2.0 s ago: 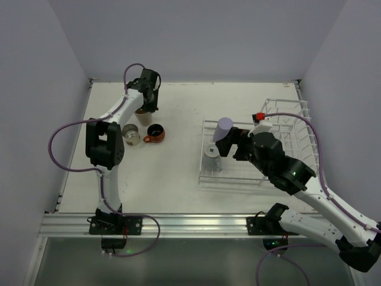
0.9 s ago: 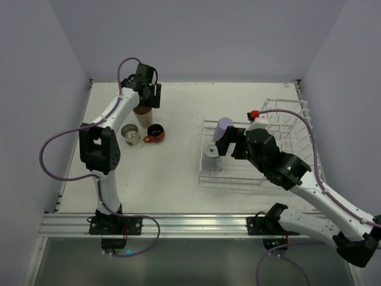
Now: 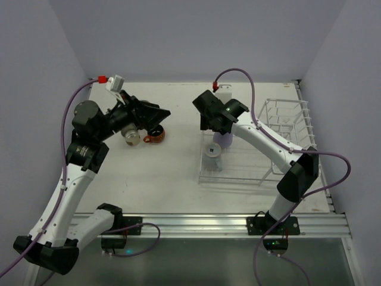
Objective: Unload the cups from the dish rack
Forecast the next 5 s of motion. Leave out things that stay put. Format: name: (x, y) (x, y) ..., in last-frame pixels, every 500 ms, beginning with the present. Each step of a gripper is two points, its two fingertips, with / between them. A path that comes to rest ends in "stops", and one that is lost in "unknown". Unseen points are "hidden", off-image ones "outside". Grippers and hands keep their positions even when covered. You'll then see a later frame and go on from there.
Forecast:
lavender plastic cup: (223, 132) (223, 132) (224, 128) (226, 121) (224, 117) (216, 124) (210, 125) (201, 126) (194, 129) (188, 116) hidden
robot's left gripper: (159, 105)/(169, 111) (157, 109)/(169, 112) (158, 112)/(170, 115) (158, 116)/(171, 117) (162, 123)/(174, 121) (175, 130)/(181, 129) (178, 130)/(179, 133) (180, 131)/(181, 136) (185, 133)/(186, 137) (185, 123)/(185, 123) (155, 86)/(156, 86)
robot's right gripper: (211, 125)/(234, 125) (215, 125)/(237, 126) (215, 127)/(231, 128) (221, 121)/(237, 122) (226, 111)/(242, 114) (219, 124)/(230, 130) (214, 120)/(222, 126) (207, 119)/(213, 125) (198, 124)/(202, 130) (202, 124)/(208, 132) (222, 128)/(237, 137)

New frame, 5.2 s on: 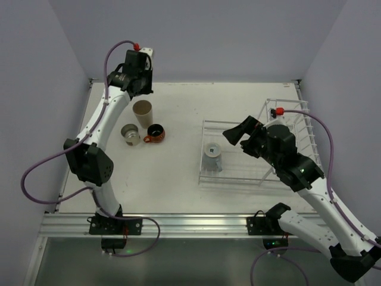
lavender plastic cup: hidden (138, 90) (136, 95) (136, 96) (137, 99) (140, 105) (143, 110) stops
robot's left gripper: (147, 89)/(148, 89) (141, 96)/(142, 96) (139, 99)/(140, 99) (142, 99)/(143, 99) (144, 107)/(144, 107) (143, 109)/(149, 110) (141, 104)/(150, 105) (143, 99)/(156, 101) (157, 107)/(169, 109) (159, 108)/(171, 111) (160, 112)/(172, 115)
robot's right gripper: (225, 132)/(241, 141) (226, 136)/(243, 144) (224, 137)/(242, 145) (224, 137)/(242, 145) (224, 138)/(241, 146) (224, 138)/(242, 146) (222, 140)/(240, 147) (211, 146)/(232, 148) (216, 153)/(238, 149) (212, 161)/(231, 151) (206, 161)/(223, 149)

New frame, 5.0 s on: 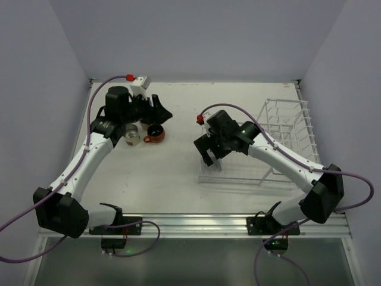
robot's right gripper: (206, 161)/(223, 149) (208, 160)/(225, 147) (207, 162)/(223, 150) (206, 161)/(221, 150) (208, 163)/(221, 153) (205, 163)/(218, 152) (204, 162)/(216, 152) (203, 162)/(217, 151) (201, 159)/(214, 150) (201, 159)/(214, 150) (205, 158)/(218, 150)

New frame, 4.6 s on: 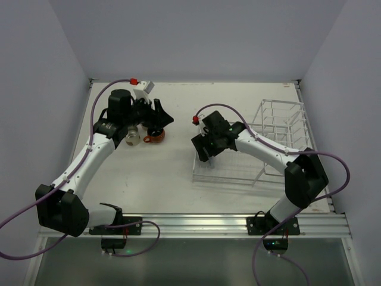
pale blue footed mug: (207, 153) (209, 152) (212, 149) (218, 139) (221, 129) (222, 121) (221, 115) (219, 112) stops
robot's left gripper: (162, 116)/(173, 119) (163, 117)/(173, 119) (166, 117)/(175, 119) (173, 121)/(179, 123) (181, 129)/(182, 132) (193, 133)/(192, 136) (200, 133)/(198, 135) (204, 131)/(201, 129) (208, 129)/(205, 125) (211, 126)/(208, 122) (212, 123)/(209, 119)
robot's right gripper: (201, 159)/(214, 150) (205, 156)/(219, 148) (207, 155)/(222, 149) (213, 141)/(229, 139) (217, 127)/(232, 129) (217, 120)/(230, 125) (217, 112)/(228, 117) (215, 113)/(224, 117) stops

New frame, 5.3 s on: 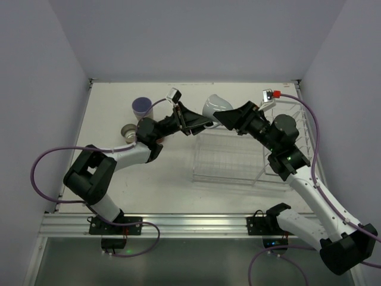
pale blue footed mug: (219, 110) (220, 111) (221, 111) (223, 115) (219, 116) (204, 111) (184, 108) (175, 112) (174, 119) (174, 123) (174, 127)
robot's left gripper: (213, 122)/(210, 119) (212, 121)/(211, 119) (213, 121)/(213, 120) (215, 123)/(216, 123) (211, 126)/(211, 126) (195, 119)/(195, 119) (176, 117)/(177, 117) (166, 119)/(168, 119) (169, 126)/(171, 126) (168, 129)/(171, 129) (169, 133)/(172, 133)
robot's right gripper: (215, 113)/(223, 116) (215, 113)/(223, 115) (217, 115)/(225, 117) (220, 120)/(233, 122) (227, 121)/(242, 122) (236, 124)/(252, 126) (241, 129)/(257, 132) (239, 131)/(256, 134) (239, 132)/(255, 134) (234, 133)/(250, 135) (229, 137)/(245, 136)

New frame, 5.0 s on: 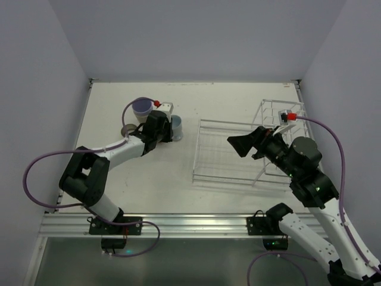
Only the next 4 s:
robot's left gripper: (169, 133)/(172, 133) (170, 133)/(173, 133) (168, 133)/(170, 133) (160, 132)/(174, 135) (159, 117)/(177, 119) (170, 120)/(183, 127) (170, 147)/(175, 161) (167, 162)/(172, 175) (166, 166)/(171, 178)
robot's right gripper: (228, 138)/(244, 136) (221, 144)/(235, 139) (222, 144)/(236, 139) (219, 145)/(235, 142) (217, 151)/(232, 145) (214, 165)/(226, 152) (215, 179)/(223, 162) (216, 181)/(225, 167) (216, 183)/(226, 170)

